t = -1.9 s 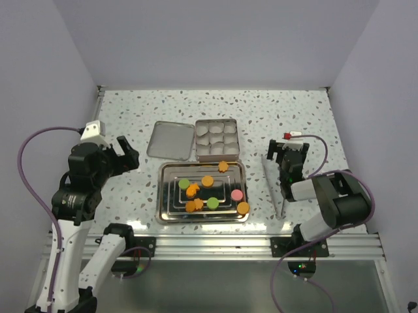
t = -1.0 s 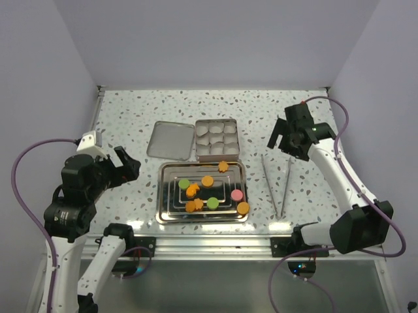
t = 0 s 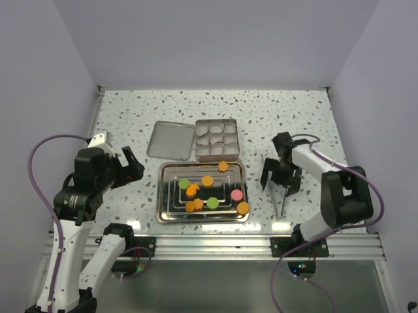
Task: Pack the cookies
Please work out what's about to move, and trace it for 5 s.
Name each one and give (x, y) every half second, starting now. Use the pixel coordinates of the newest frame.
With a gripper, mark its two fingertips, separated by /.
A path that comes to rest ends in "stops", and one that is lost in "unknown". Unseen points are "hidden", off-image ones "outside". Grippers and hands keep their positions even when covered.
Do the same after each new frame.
metal tongs: (277, 185) (277, 185) (278, 172) (274, 160) (249, 170) (223, 181) (212, 181) (211, 181) (211, 182) (208, 172) (202, 150)
round orange cookie: (208, 181) (208, 181) (208, 181) (208, 181) (208, 181) (208, 181) hidden hidden hidden hidden (189, 138)
robot's left gripper: (119, 174)/(143, 167) (120, 175)/(144, 168) (123, 176)/(146, 169) (126, 177)/(149, 170) stops
robot's right gripper: (264, 189)/(286, 195) (266, 191)/(286, 197) (270, 178)/(283, 181) (270, 165)/(283, 168) (249, 173)/(261, 173) (222, 190)/(235, 186) (212, 189)/(227, 184) (211, 188)/(224, 183) (214, 191)/(224, 187) (209, 186)/(218, 183) (199, 157)/(208, 154)

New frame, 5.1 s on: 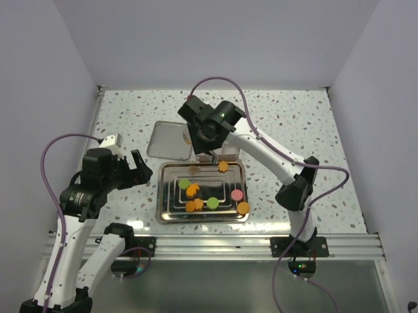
metal tongs: (201, 147) (215, 129) (213, 135) (210, 130) (209, 125) (209, 121) (205, 150) (211, 190) (201, 196) (197, 198) (201, 202)
round orange cookie: (189, 138) (208, 124) (204, 132) (202, 128) stops
robot's left gripper: (128, 176)/(151, 171) (127, 171)/(151, 166) (126, 168)/(150, 163) (126, 167)/(150, 162) (125, 167)/(149, 162) (125, 167)/(149, 162) (125, 168)/(149, 163) (126, 174)/(150, 169) (127, 176)/(150, 172) stops
robot's right gripper: (200, 151)/(209, 148) (215, 132)/(223, 131) (213, 137)/(220, 136) (210, 132)/(218, 132) (208, 132)/(218, 131) (206, 129)/(220, 128) (206, 137)/(220, 136) (214, 198)/(227, 192) (203, 209)/(215, 201) (199, 206)/(210, 198) (205, 208)/(213, 202)

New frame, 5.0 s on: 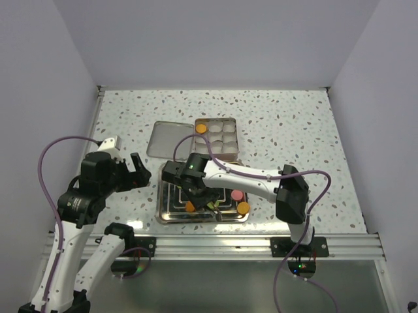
metal tongs: (202, 202) (196, 179) (217, 129) (223, 128) (223, 128) (223, 126) (226, 126) (203, 175) (193, 182) (184, 187) (183, 190)
robot's left gripper: (126, 177)/(150, 173) (127, 177)/(151, 173) (128, 172)/(151, 169) (129, 169)/(153, 165) (129, 167)/(153, 163) (129, 166)/(152, 162) (126, 166)/(150, 161) (130, 164)/(153, 160) (129, 165)/(152, 161) (128, 165)/(152, 162) (128, 169)/(152, 166)
robot's right gripper: (205, 208)/(213, 202) (199, 187)/(208, 183) (215, 136)/(224, 134) (222, 133)/(231, 132) (223, 132)/(231, 131) (221, 130)/(232, 129) (223, 132)/(234, 130) (202, 183)/(214, 178) (193, 197)/(205, 190) (186, 196)/(197, 189) (182, 196)/(193, 189)

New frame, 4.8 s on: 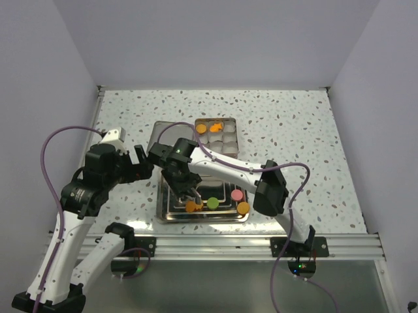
metal tongs: (183, 189) (183, 192) (185, 197) (187, 201) (190, 204) (197, 186) (192, 178) (184, 161) (184, 158) (183, 161) (179, 165)
robot's left gripper: (128, 168)/(152, 165) (127, 171)/(151, 168) (126, 178)/(150, 175) (126, 181)/(150, 178) (125, 183)/(149, 180) (123, 174)/(147, 170) (140, 173)/(161, 169) (162, 169)/(178, 157) (172, 166)/(185, 149) (179, 155)/(184, 146) (175, 151)/(179, 143)
robot's right gripper: (183, 196)/(194, 189) (182, 198)/(192, 191) (187, 203)/(197, 196) (188, 206)/(196, 199) (195, 210)/(201, 204) (199, 190)/(206, 185) (194, 192)/(201, 188) (181, 172)/(190, 168) (183, 167)/(191, 164) (178, 166)/(186, 163) (173, 168)/(184, 165)

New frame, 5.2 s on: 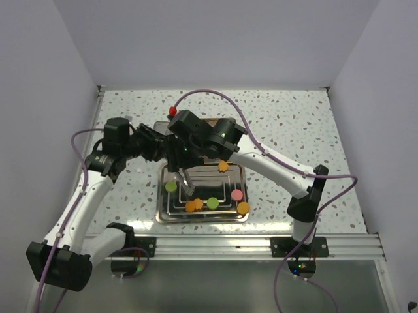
metal tongs: (177, 167) (176, 165) (174, 156) (174, 154) (184, 153) (187, 178) (183, 196) (184, 200) (183, 203) (184, 205) (188, 194)
robot's left gripper: (172, 147)/(175, 139) (168, 144)/(170, 135) (165, 136)/(166, 128) (164, 137)/(166, 127) (158, 151)/(166, 134) (130, 147)/(147, 131) (112, 160)/(134, 145) (104, 161)/(128, 148) stops
robot's right gripper: (169, 169)/(182, 166) (166, 170)/(182, 166) (165, 171)/(180, 167) (167, 171)/(178, 168) (180, 165)/(188, 163) (194, 189)/(202, 185) (190, 210)/(200, 202) (193, 216)/(203, 208) (194, 219)/(203, 211) (194, 219)/(201, 212) (196, 211)/(202, 206)

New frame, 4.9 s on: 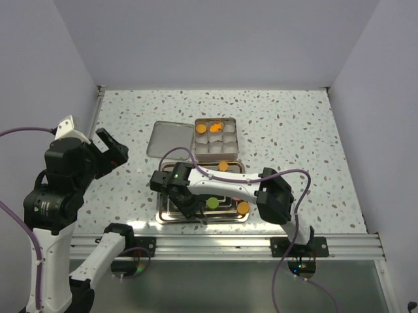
metal tongs: (184, 205) (200, 158) (228, 128) (234, 131) (236, 133) (237, 130) (239, 141) (240, 177) (236, 181) (234, 183) (233, 179)
round green cookie: hidden (192, 134) (222, 113) (228, 118) (229, 125) stops
robot's left gripper: (101, 160)/(126, 147) (102, 156)/(127, 144) (105, 152)/(130, 141) (108, 148)/(133, 136) (108, 148)/(133, 136) (108, 148)/(133, 136) (109, 149)/(134, 137) (116, 152)/(140, 141) stops
robot's right gripper: (195, 217)/(201, 211) (200, 175)/(207, 172) (231, 141)/(239, 139) (235, 144)/(242, 143) (236, 147)/(244, 145) (237, 144)/(247, 142) (243, 152)/(253, 150) (243, 194)/(254, 192) (236, 197)/(246, 196) (235, 198)/(245, 196) (234, 196)/(241, 194)

